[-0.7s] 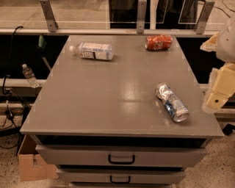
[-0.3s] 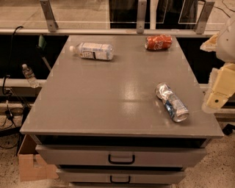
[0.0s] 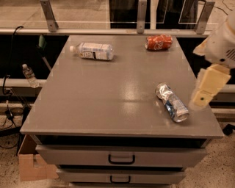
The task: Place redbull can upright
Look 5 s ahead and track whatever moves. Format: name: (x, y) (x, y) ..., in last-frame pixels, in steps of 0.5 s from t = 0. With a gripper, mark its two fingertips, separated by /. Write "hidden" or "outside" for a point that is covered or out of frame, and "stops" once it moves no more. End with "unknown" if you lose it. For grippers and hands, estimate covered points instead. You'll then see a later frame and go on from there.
dented blue and silver Red Bull can: (172, 102) (172, 102) (172, 102) (173, 101) (174, 97) (172, 90) (166, 77) (160, 64) (155, 62) (152, 66) (151, 74)
robot gripper with yellow fingers: (194, 108)/(195, 52) (170, 102)/(185, 60) (159, 102)/(180, 71) (157, 101)/(176, 80) (159, 96)/(173, 84) (159, 87)/(168, 81) (155, 72)/(160, 65) (150, 57)/(153, 48) (147, 56)/(148, 45) (146, 63)/(145, 50) (145, 73)/(143, 58)

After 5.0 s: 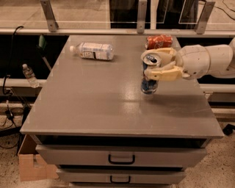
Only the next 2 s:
dented blue and silver Red Bull can: (151, 74) (148, 81) (149, 86) (151, 87) (151, 87)
robot gripper with yellow fingers: (145, 73)/(143, 58) (144, 82)/(140, 67) (151, 95)/(137, 65) (163, 103)/(142, 57) (178, 100)/(160, 47)

